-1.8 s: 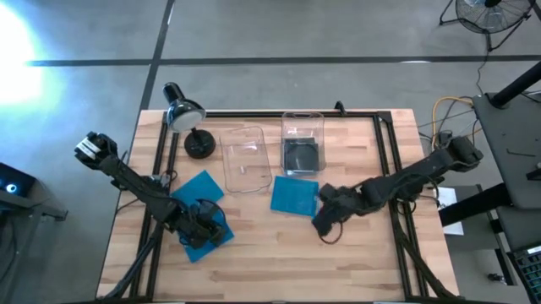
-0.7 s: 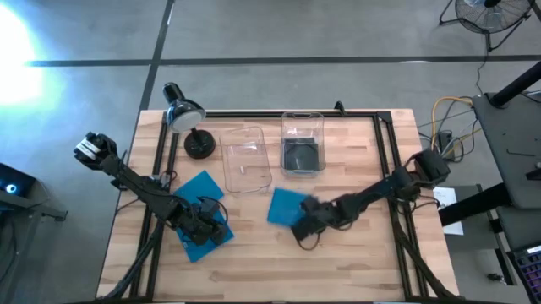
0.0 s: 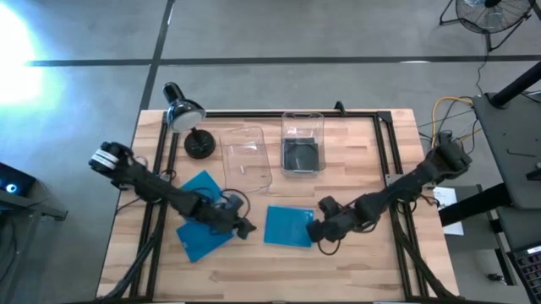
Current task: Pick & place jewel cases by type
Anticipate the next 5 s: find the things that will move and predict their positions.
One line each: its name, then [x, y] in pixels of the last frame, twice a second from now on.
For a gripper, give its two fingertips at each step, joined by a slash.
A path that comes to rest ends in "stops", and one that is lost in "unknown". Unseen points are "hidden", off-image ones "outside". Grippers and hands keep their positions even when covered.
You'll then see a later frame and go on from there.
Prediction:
blue jewel case: [289, 226] [288, 226] [281, 223] [278, 220] [288, 214] [276, 174] [262, 162] [253, 164] [258, 184] [260, 196] [261, 203]
clear plastic bin: [246, 160] [246, 160] [246, 160] [246, 160] [246, 160] [246, 160] [246, 160] [247, 162] [253, 177] [256, 187] [256, 195]
robot's left gripper: [249, 224]/[255, 228] [259, 235]/[266, 242] [253, 233]/[257, 243] [256, 233]/[261, 242] [248, 234]/[253, 244] [232, 219]/[239, 226] [200, 185]/[210, 189] [201, 188]/[210, 192] [204, 190]/[213, 194] [208, 193]/[217, 196] [209, 193]/[217, 196]
robot's right gripper: [311, 230]/[319, 226] [300, 237]/[312, 235] [290, 230]/[298, 226] [285, 230]/[292, 230] [298, 225]/[298, 224] [292, 182]/[293, 181] [262, 165]/[262, 165] [265, 160]/[265, 159] [267, 173]/[267, 171] [274, 192]/[274, 191] [270, 179]/[271, 174]

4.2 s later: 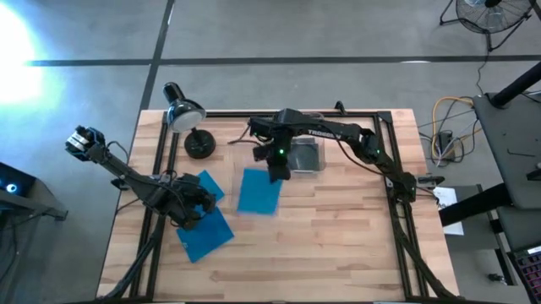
blue jewel case: [260, 192] [260, 199] [261, 206] [258, 209] [258, 203] [258, 203] [259, 200] [255, 171] stops
blue jewel case: [205, 235] [205, 235] [205, 235] [205, 235] [205, 235] [205, 235] [209, 233] [215, 227] [218, 226] [234, 232] [244, 237]
clear plastic bin: [255, 182] [256, 190] [257, 198] [257, 201] [257, 201] [257, 201] [259, 194] [254, 161] stops
robot's left gripper: [207, 192]/[216, 195] [209, 193]/[217, 196] [209, 193]/[217, 196] [209, 193]/[217, 196] [209, 212]/[216, 217] [222, 230]/[226, 238] [236, 228]/[241, 236] [237, 217]/[242, 225] [217, 221]/[224, 229] [245, 228]/[251, 237] [220, 219]/[227, 227]
robot's right gripper: [271, 185]/[271, 184] [275, 194]/[275, 193] [271, 192]/[271, 187] [267, 192]/[266, 185] [270, 181]/[272, 171] [299, 218]/[301, 208] [283, 217]/[288, 208] [281, 194]/[288, 187] [276, 207]/[284, 200] [283, 231]/[290, 225] [276, 237]/[283, 235]

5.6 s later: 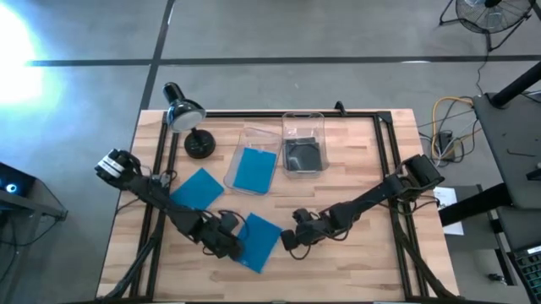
blue jewel case: [256, 242] [268, 245] [271, 246] [277, 246] [276, 239] [277, 227] [268, 206] [258, 184] [253, 171] stops
blue jewel case: [196, 193] [196, 193] [196, 193] [196, 193] [196, 193] [196, 193] [196, 193] [196, 193] [204, 200] [224, 218] [260, 231]
robot's left gripper: [236, 239]/[243, 246] [245, 234]/[252, 243] [248, 249]/[254, 257] [260, 249]/[265, 257] [260, 243]/[265, 252] [241, 224]/[247, 233] [197, 186]/[206, 192] [191, 184]/[200, 190] [196, 187]/[206, 190] [216, 206]/[226, 208] [262, 224]/[270, 227]
robot's right gripper: [284, 244]/[291, 242] [285, 243]/[293, 241] [286, 237]/[295, 235] [282, 239]/[289, 236] [278, 243]/[284, 240] [283, 233]/[283, 233] [263, 161]/[264, 162] [263, 166]/[272, 163] [276, 184]/[285, 174] [291, 206]/[299, 197] [287, 228]/[296, 223]

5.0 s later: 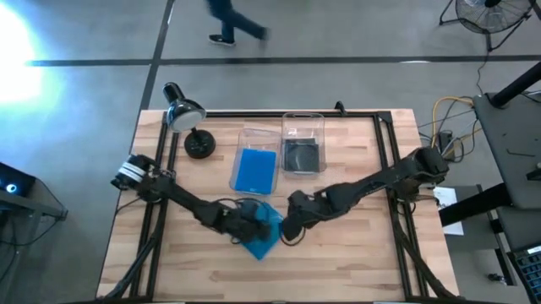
blue jewel case: [260, 231] [263, 232] [262, 235] [260, 237] [261, 238] [254, 231] [247, 223] [243, 214] [241, 215] [249, 228] [249, 235]
robot's left gripper: [262, 224]/[270, 227] [239, 215]/[247, 222] [244, 227]/[252, 234] [242, 235]/[249, 242] [242, 239]/[249, 247] [240, 246]/[245, 255] [240, 246]/[245, 254] [236, 234]/[242, 242] [232, 214]/[240, 220] [240, 228]/[247, 236] [220, 231]/[228, 238]
robot's right gripper: [287, 228]/[296, 223] [285, 243]/[294, 241] [278, 243]/[287, 241] [267, 232]/[275, 228] [282, 242]/[291, 238] [270, 246]/[279, 240] [255, 233]/[261, 226] [269, 229]/[276, 221] [264, 230]/[271, 221] [266, 236]/[272, 227] [270, 241]/[278, 234]

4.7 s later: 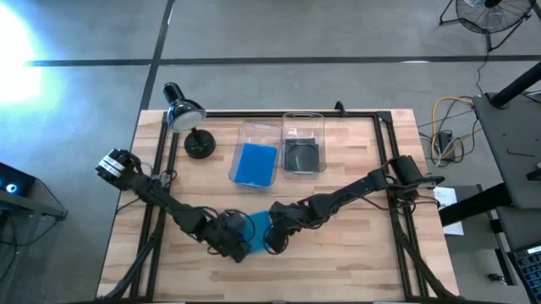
blue jewel case: [252, 233] [247, 236] [243, 237] [240, 228] [245, 223] [252, 194] [258, 171] [262, 162] [257, 151] [251, 151] [245, 144]
robot's left gripper: [244, 238]/[250, 246] [217, 240]/[226, 246] [221, 243]/[229, 250] [224, 242]/[231, 249] [229, 238]/[236, 245] [227, 242]/[233, 251] [229, 236]/[237, 243] [234, 225]/[242, 231] stops
robot's right gripper: [268, 239]/[274, 230] [270, 241]/[277, 235] [262, 248]/[268, 241] [249, 233]/[255, 226] [254, 236]/[257, 234] [274, 225]/[274, 225] [281, 159]/[281, 159] [280, 164]/[280, 163] [271, 161]/[272, 156] [268, 149]/[271, 135] [259, 139]/[261, 124]

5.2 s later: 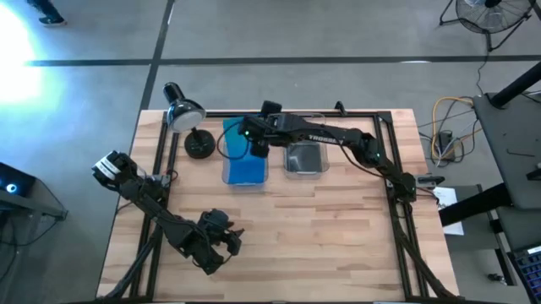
blue jewel case: [246, 162] [246, 162] [246, 162] [246, 162] [246, 162] [251, 161] [260, 160] [267, 160] stops
blue jewel case: [246, 161] [246, 161] [246, 161] [246, 161] [246, 161] [251, 161] [260, 160] [267, 159] stops
blue jewel case: [243, 138] [247, 156] [247, 156] [247, 156] [247, 156] [250, 156] [259, 155] [266, 155] stops
clear plastic bin: [245, 155] [245, 155] [245, 155] [245, 155] [245, 155] [249, 154] [258, 153] [266, 152] stops
robot's left gripper: [235, 225]/[243, 231] [234, 222]/[242, 228] [250, 202]/[257, 210] [230, 175]/[238, 182] [212, 169]/[221, 170] [215, 167]/[223, 165] [232, 157]/[241, 156] [241, 156]/[250, 160] [244, 182]/[247, 191] [235, 185]/[235, 193] [226, 179]/[225, 180]
robot's right gripper: [258, 131]/[263, 117] [262, 144]/[267, 132] [269, 150]/[272, 137] [321, 160]/[328, 151] [308, 162]/[316, 153] [307, 163]/[315, 155] [307, 165]/[315, 157] [309, 166]/[315, 155] [326, 178]/[326, 166] [350, 176]/[346, 165] [349, 181]/[346, 170]

